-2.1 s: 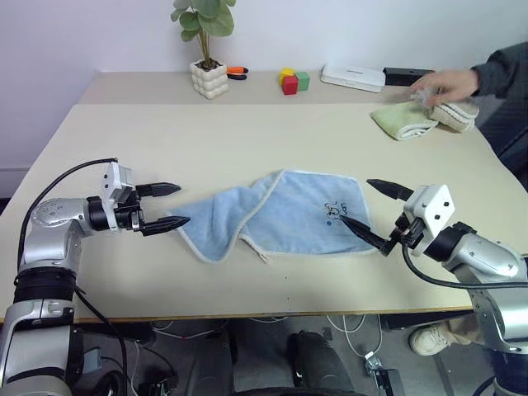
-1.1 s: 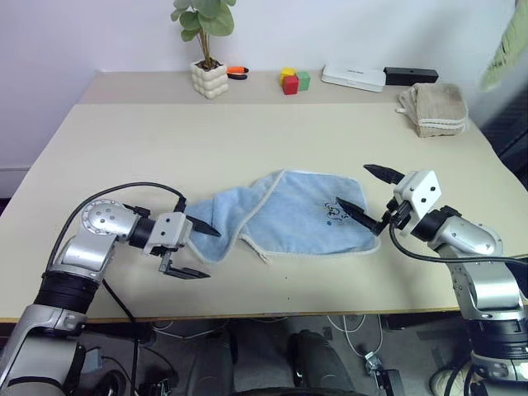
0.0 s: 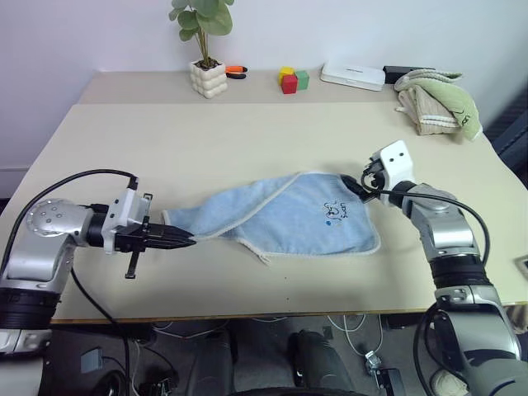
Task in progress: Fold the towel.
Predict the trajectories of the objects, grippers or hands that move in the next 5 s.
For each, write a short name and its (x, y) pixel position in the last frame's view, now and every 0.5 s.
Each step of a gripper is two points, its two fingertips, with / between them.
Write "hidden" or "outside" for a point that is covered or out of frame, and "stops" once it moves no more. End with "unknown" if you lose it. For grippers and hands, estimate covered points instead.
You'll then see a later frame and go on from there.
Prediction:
light blue towel: (283, 215) (281, 215) (281, 215) (277, 200) (261, 152) (255, 145) (257, 186) (257, 189) stops
left gripper: (194, 236)/(196, 243) (182, 235)/(185, 242) (178, 233)/(182, 240) (164, 169)/(170, 173) (158, 97)/(163, 99) (146, 111)/(153, 115) (137, 188)/(143, 191) (140, 174)/(146, 177) (143, 159)/(150, 162) (152, 164)/(158, 166) (154, 164)/(161, 165)
right gripper: (340, 176)/(345, 175) (334, 182)/(338, 181) (340, 179)/(345, 177) (354, 157)/(358, 155) (357, 97)/(361, 93) (357, 138)/(362, 134) (369, 192)/(374, 187) (364, 182)/(369, 178) (360, 172)/(365, 168) (353, 174)/(358, 171) (351, 174)/(356, 171)

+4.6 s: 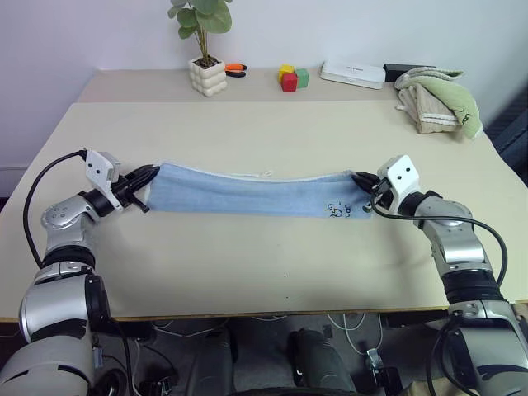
left gripper: (153, 165)/(160, 167) (154, 163)/(161, 165) (158, 167)/(167, 171) (125, 153)/(144, 158) (211, 122)/(215, 122) (200, 137)/(204, 136) (179, 153)/(183, 152) (182, 157)/(186, 156) (247, 148)/(251, 148) (225, 165)/(229, 165) (184, 167)/(188, 167)
right gripper: (351, 175)/(356, 172) (351, 173)/(356, 171) (345, 178)/(353, 174) (352, 167)/(380, 148) (292, 157)/(296, 154) (302, 170)/(307, 168) (330, 177)/(334, 175) (335, 175)/(340, 172) (297, 171)/(302, 168) (310, 175)/(315, 172) (334, 177)/(339, 176)

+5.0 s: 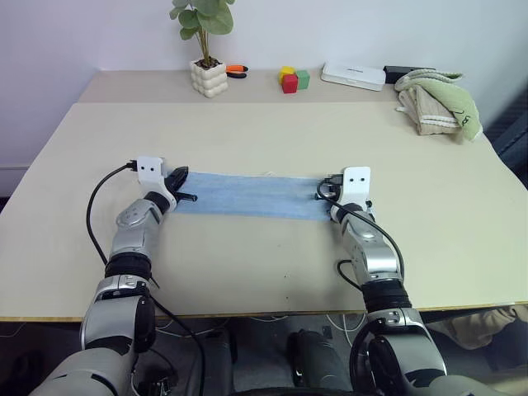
light blue towel: (257, 196) (257, 196) (257, 196) (257, 196) (257, 196) (258, 195) (264, 195) (281, 197) (266, 194) (255, 195) (254, 196)
left gripper: (184, 167)/(188, 167) (162, 161)/(166, 160) (176, 158)/(184, 169) (192, 161)/(203, 184) (196, 166)/(203, 192) (196, 163)/(204, 189) (192, 163)/(201, 188) (184, 161)/(195, 186) stops
right gripper: (334, 177)/(339, 176) (348, 180)/(353, 178) (358, 176)/(361, 179) (366, 179)/(370, 190) (357, 199)/(367, 221) (353, 199)/(359, 216) (360, 199)/(361, 204) (363, 192)/(365, 196) (299, 186)/(303, 184) (259, 201)/(264, 198) (248, 206)/(262, 195)

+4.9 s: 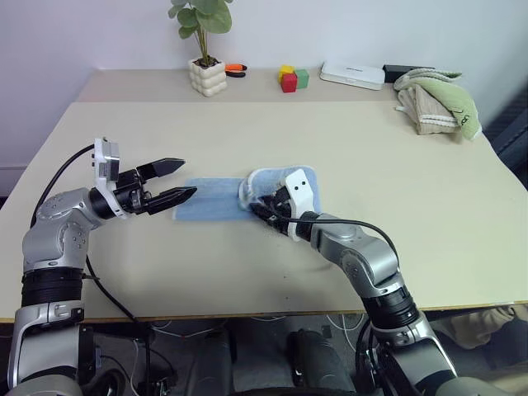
light green towel: (446, 97) (443, 97) (438, 96) (438, 96) (435, 95) (435, 95) (435, 95) (439, 96) (446, 97) stops
beige towel: (433, 109) (431, 108) (425, 107) (425, 107) (422, 106) (422, 106) (422, 106) (426, 107) (433, 109) stops
left gripper: (185, 161)/(197, 188) (193, 159)/(206, 185) (215, 154)/(230, 178) (210, 158)/(224, 182) (197, 171)/(216, 186) (183, 181)/(193, 196) (170, 189)/(169, 206) (167, 200)/(164, 223) (177, 199)/(179, 226) (178, 196)/(181, 215) (191, 197)/(192, 203)
right gripper: (250, 205)/(259, 199) (260, 192)/(279, 177) (299, 153)/(303, 150) (275, 181)/(280, 178) (271, 169)/(275, 167) (266, 174)/(278, 162) (266, 180)/(286, 155) (285, 188)/(304, 156) (292, 193)/(309, 158) (290, 194)/(308, 159) (293, 193)/(312, 160)

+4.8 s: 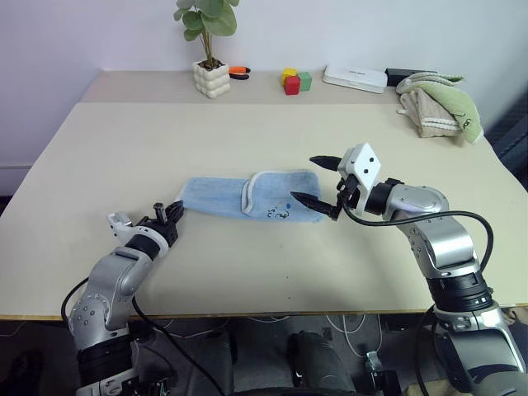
light blue towel: (257, 196) (261, 195) (268, 192) (280, 187) (286, 191) (290, 194) (291, 194) (289, 193) stops
left gripper: (182, 200)/(184, 207) (203, 191)/(205, 196) (238, 180)/(238, 183) (285, 176)/(287, 179) (309, 191)/(313, 194) (321, 202)/(325, 205) (318, 192)/(326, 197) (299, 163)/(315, 171) (283, 154)/(293, 158) (272, 157)/(276, 158) (262, 161)/(266, 161)
right gripper: (290, 193)/(309, 159) (298, 194)/(317, 162) (314, 194)/(334, 164) (333, 197)/(356, 170) (343, 202)/(368, 175) (346, 199)/(372, 173) (342, 186)/(369, 161) (329, 164)/(360, 143) (314, 148)/(330, 139) (312, 151)/(317, 149) (322, 164)/(327, 161)

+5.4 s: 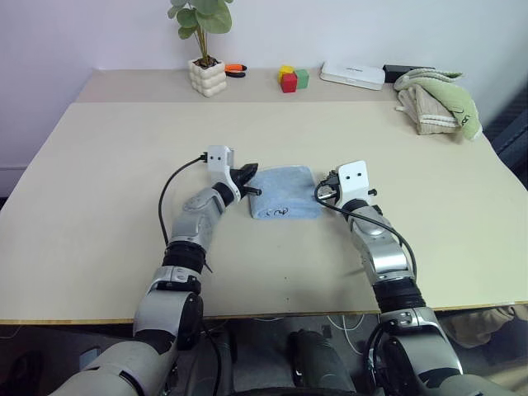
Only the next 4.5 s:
light blue towel: (285, 192) (285, 192) (285, 192) (284, 192) (288, 188) (328, 167) (403, 185) (448, 197) (448, 199) (452, 202)
left gripper: (255, 163)/(258, 164) (233, 165)/(237, 176) (210, 172)/(214, 197) (205, 184)/(209, 208) (207, 184)/(213, 206) (213, 170)/(220, 192) (235, 169)/(239, 193) (249, 170)/(251, 196) (249, 175)/(252, 204) (247, 180)/(252, 210)
right gripper: (329, 174)/(334, 172) (321, 178)/(327, 179) (312, 189)/(318, 195) (301, 193)/(312, 204) (302, 189)/(311, 199) (345, 169)/(348, 174) (412, 193)/(415, 198) (449, 195)/(459, 199) (438, 164)/(467, 167) (389, 148)/(430, 140)

